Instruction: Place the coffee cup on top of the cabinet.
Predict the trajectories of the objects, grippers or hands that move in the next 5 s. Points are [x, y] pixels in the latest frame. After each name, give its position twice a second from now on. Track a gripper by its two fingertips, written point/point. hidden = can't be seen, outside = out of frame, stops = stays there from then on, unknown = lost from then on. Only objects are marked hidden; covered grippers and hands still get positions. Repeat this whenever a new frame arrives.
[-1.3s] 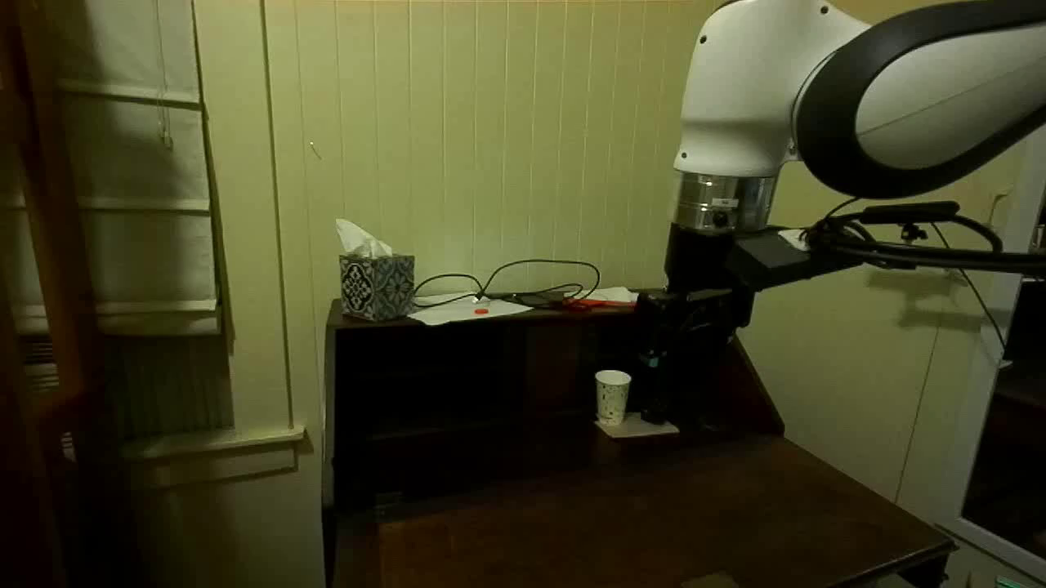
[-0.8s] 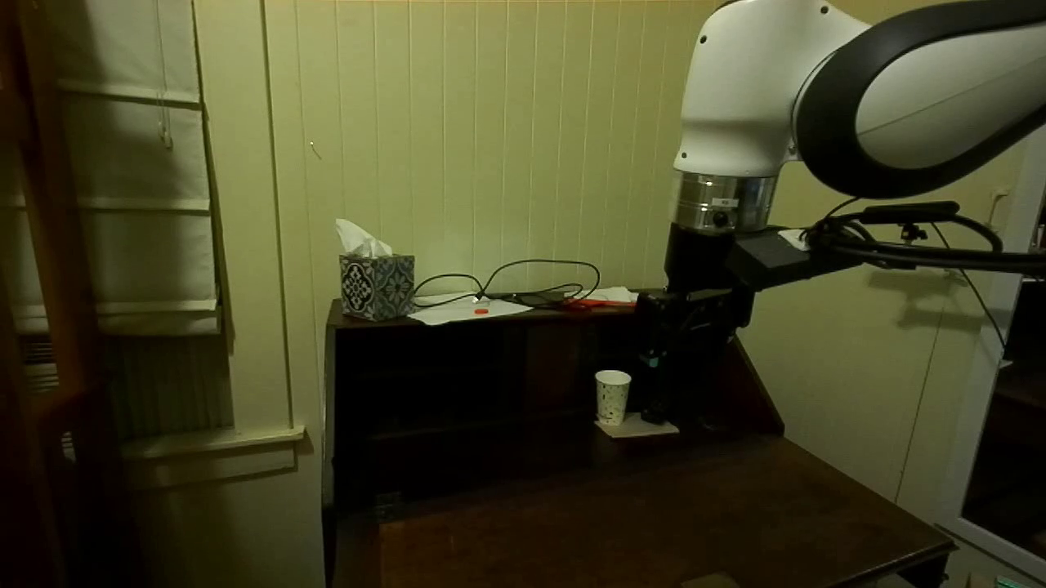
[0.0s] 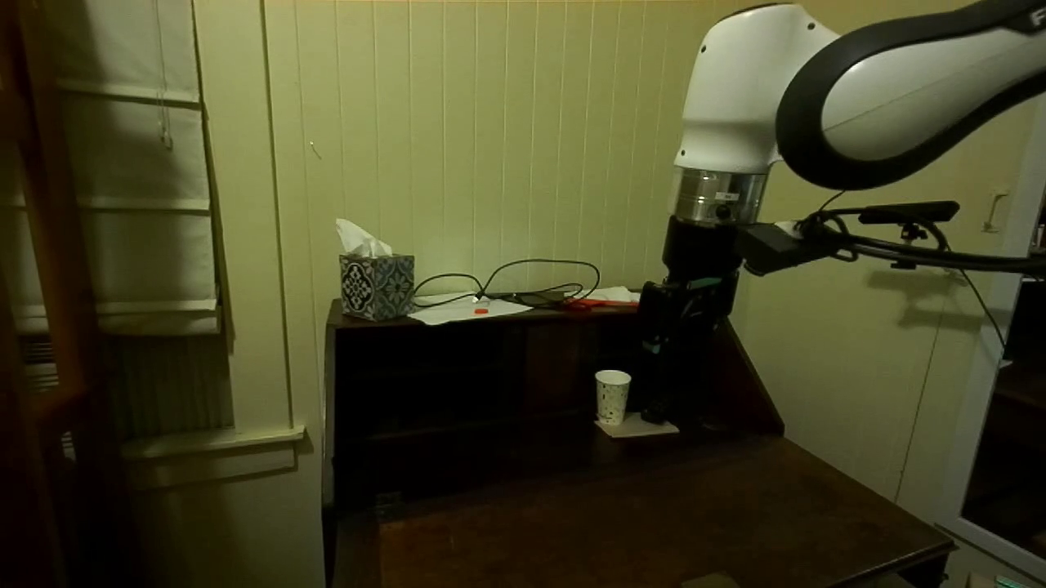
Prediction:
black robot gripper: [647, 387]/[695, 399] [670, 363]/[685, 376] [655, 361]/[660, 375] [645, 363]/[648, 377] [634, 367]/[636, 382] [619, 375]/[617, 390] [612, 382]/[605, 396] [611, 388]/[605, 404] [608, 393]/[602, 408] [607, 387]/[602, 401] [607, 380]/[603, 392]

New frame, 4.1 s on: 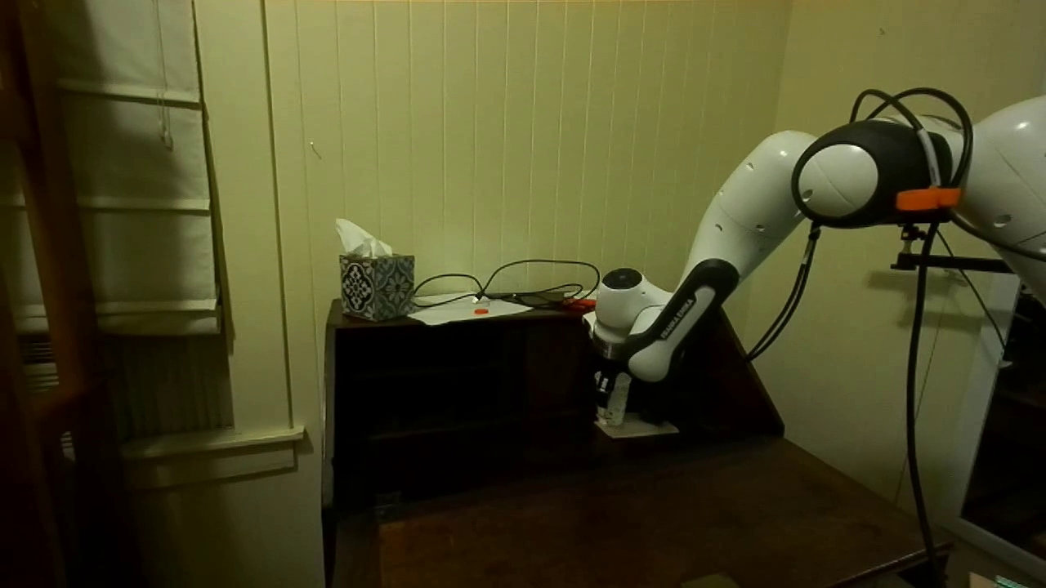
white patterned paper coffee cup: [611, 397] [610, 389] [609, 381] [603, 346] [583, 269] [548, 247] [525, 259] [518, 271] [517, 278] [517, 285] [516, 287]
black robot gripper: [608, 394]/[601, 408] [607, 386]/[602, 399] [607, 379]/[603, 391] [602, 341]/[599, 351] [586, 262]/[583, 269] [550, 242]/[545, 247] [526, 254]/[521, 259] [518, 266]/[513, 271] [517, 273]/[512, 278] [517, 280]/[512, 285] [523, 270]/[516, 275]

